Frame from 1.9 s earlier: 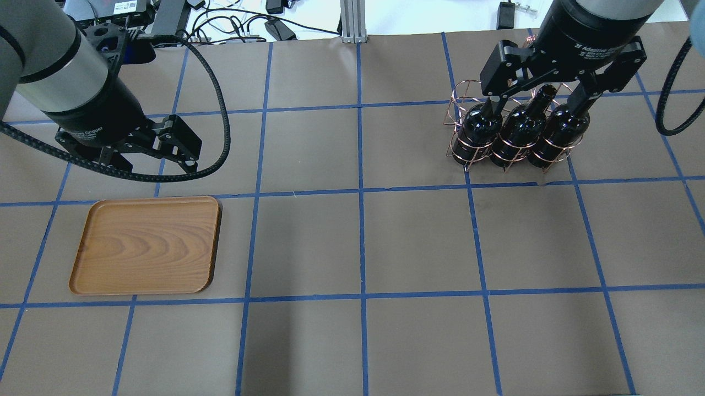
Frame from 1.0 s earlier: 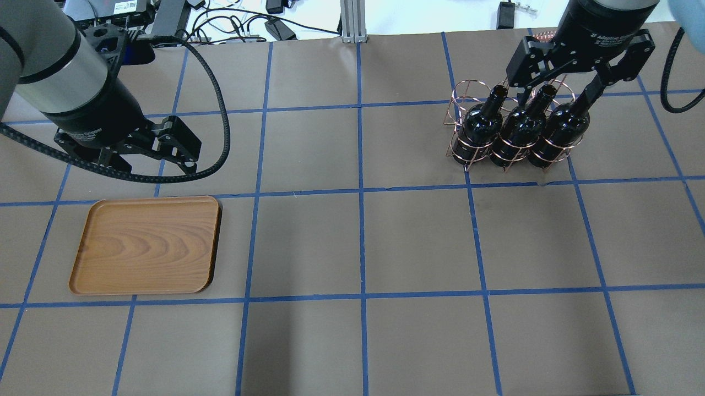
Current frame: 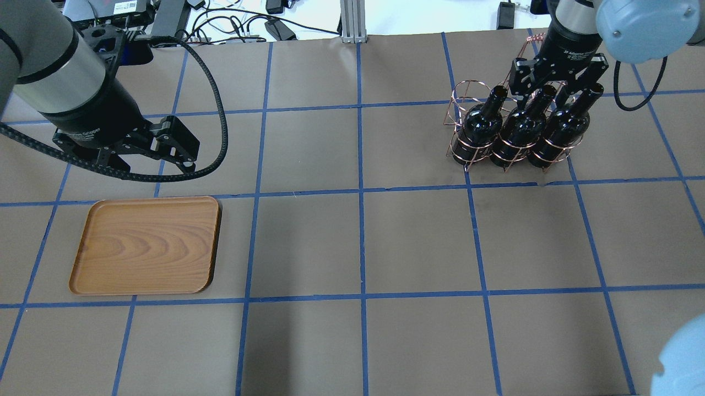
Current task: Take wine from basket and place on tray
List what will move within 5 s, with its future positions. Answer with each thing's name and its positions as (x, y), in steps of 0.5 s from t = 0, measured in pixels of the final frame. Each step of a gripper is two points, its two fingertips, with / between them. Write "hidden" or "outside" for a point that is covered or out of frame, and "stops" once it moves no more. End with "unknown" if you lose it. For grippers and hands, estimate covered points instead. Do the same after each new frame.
dark wine bottle: (522, 128) (523, 125) (534, 113) (537, 117) (467, 166) (376, 207) (336, 237) (316, 249) (307, 252) stops
robot's left gripper: (131, 175)/(191, 173) (132, 175)/(192, 173) (131, 175)/(191, 172) (122, 169)/(183, 167) (79, 158)/(140, 155) (22, 158)/(80, 156) (5, 165)/(62, 164) (7, 167)/(63, 165) (20, 164)/(74, 161) (27, 165)/(81, 163) (64, 163)/(118, 160)
robot's right gripper: (521, 105)/(563, 103) (532, 103)/(549, 102) (544, 79)/(563, 78) (563, 73)/(587, 72) (470, 136)/(493, 136) (354, 183)/(374, 185) (313, 223)/(332, 224) (304, 230)/(323, 232) (291, 234)/(311, 237) (282, 211)/(322, 218) (348, 151)/(407, 154)

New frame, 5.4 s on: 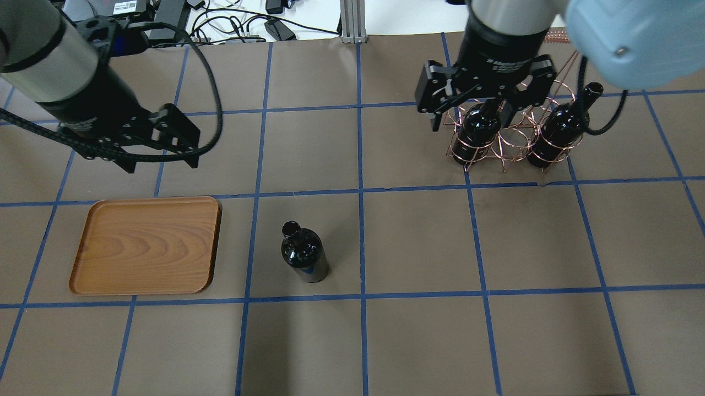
dark wine bottle: (304, 253) (304, 253) (304, 253) (304, 253) (304, 253) (304, 253) (304, 253) (307, 254) (307, 249) (244, 204) (193, 209)
robot's left gripper: (137, 169)/(194, 164) (206, 188)/(265, 192) (253, 217)/(308, 229) (268, 233)/(320, 248) (274, 233)/(323, 248) (277, 234)/(317, 249) (281, 236)/(313, 247) (287, 238)/(309, 246) (287, 233)/(304, 239) (223, 183)/(241, 188) (107, 162)/(123, 167)
robot's right gripper: (437, 127)/(501, 124) (484, 108)/(551, 103) (486, 106)/(552, 102) (485, 102)/(551, 97) (486, 101)/(552, 96) (493, 94)/(560, 86) (494, 95)/(561, 86) (494, 98)/(562, 91) (495, 101)/(563, 94) stops

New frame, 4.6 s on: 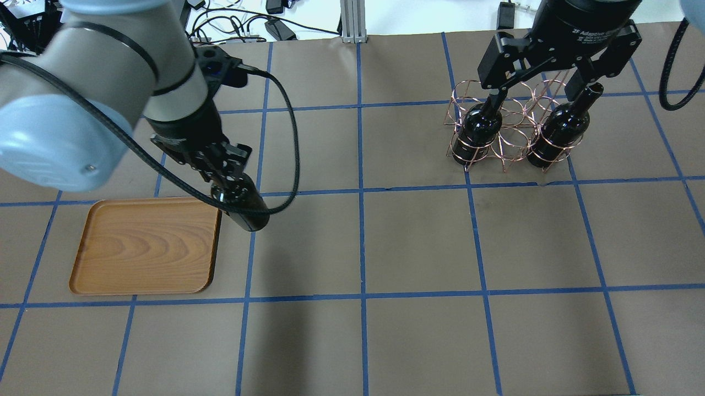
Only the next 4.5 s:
dark wine bottle: (238, 199) (187, 210) (137, 220) (113, 227) stops
robot's left gripper: (211, 178)/(229, 183) (96, 163)/(112, 168) (61, 192)/(74, 197) (68, 201)/(81, 206) (70, 202)/(83, 207) (48, 189)/(87, 198) (60, 174)/(118, 169) (112, 161)/(174, 159) (127, 164)/(188, 163) (127, 170)/(188, 168)

